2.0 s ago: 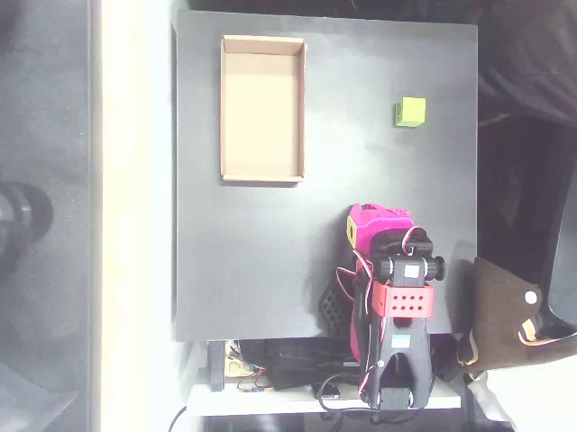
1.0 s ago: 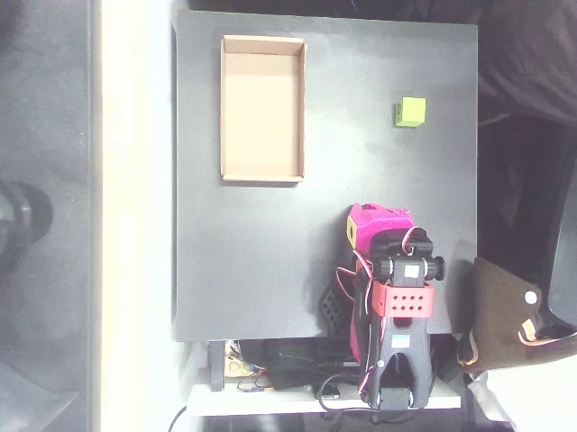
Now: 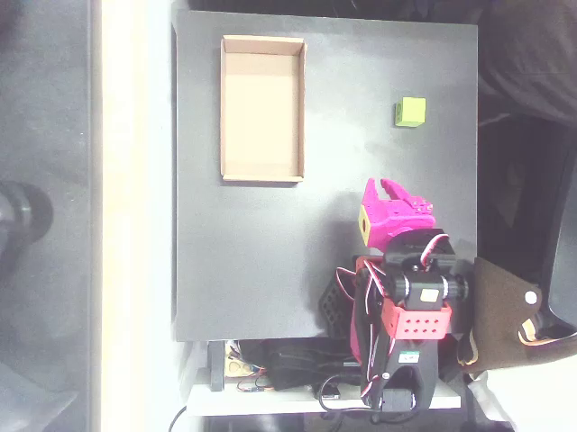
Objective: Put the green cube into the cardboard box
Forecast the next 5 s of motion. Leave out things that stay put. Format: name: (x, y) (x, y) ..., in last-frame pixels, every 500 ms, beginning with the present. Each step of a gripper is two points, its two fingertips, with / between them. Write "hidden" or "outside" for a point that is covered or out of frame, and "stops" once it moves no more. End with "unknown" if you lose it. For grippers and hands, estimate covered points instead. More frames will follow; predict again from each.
gripper: (375, 180)/(377, 180) (403, 137)/(406, 137) (430, 93)/(433, 93) (444, 71)/(450, 73) (426, 81)/(468, 92) (405, 103)/(444, 113) (403, 89)/(438, 98) (398, 97)/(433, 106) (393, 107)/(428, 115) (393, 108)/(425, 116) (394, 115)/(411, 119)

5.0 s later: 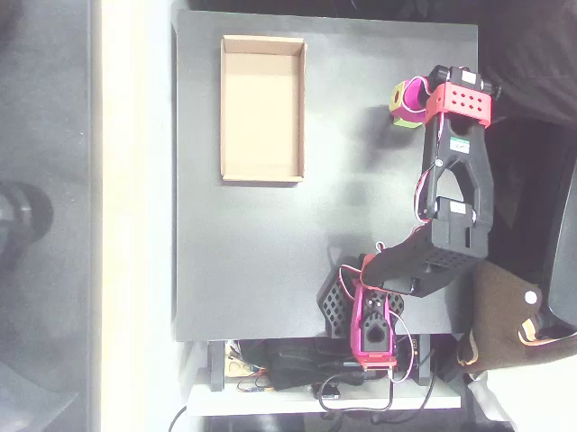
green cube: (409, 112) (409, 112) hidden (463, 57) (474, 50) (409, 52) (329, 59) (277, 75) (267, 84) (265, 85) hidden
gripper: (394, 115)/(411, 119) (394, 115)/(409, 119) (409, 92)/(426, 96) (441, 58)/(461, 63) (464, 45)/(487, 51) (398, 39)/(423, 38) (302, 61)/(325, 53) (265, 85)/(284, 76) (257, 89)/(274, 81) (254, 91)/(270, 83) (256, 96)/(271, 88)

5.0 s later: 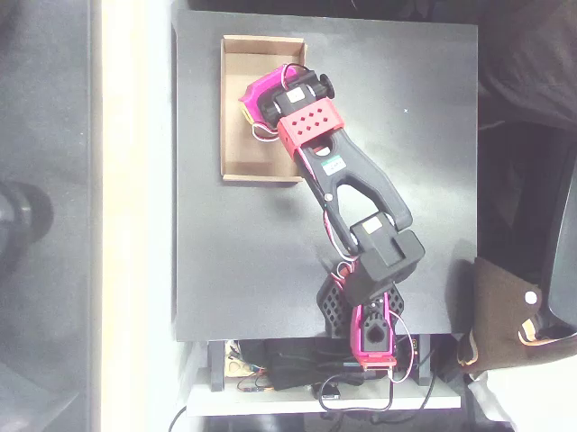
gripper: (256, 96)/(271, 88) (256, 96)/(281, 84) (256, 95)/(284, 81) (289, 44)/(323, 33) (386, 5)/(427, 5) (451, 14)/(491, 20) (429, 93)/(439, 94) (397, 146)/(406, 148) (375, 178)/(383, 179) (364, 186)/(372, 187) (362, 188)/(370, 189)

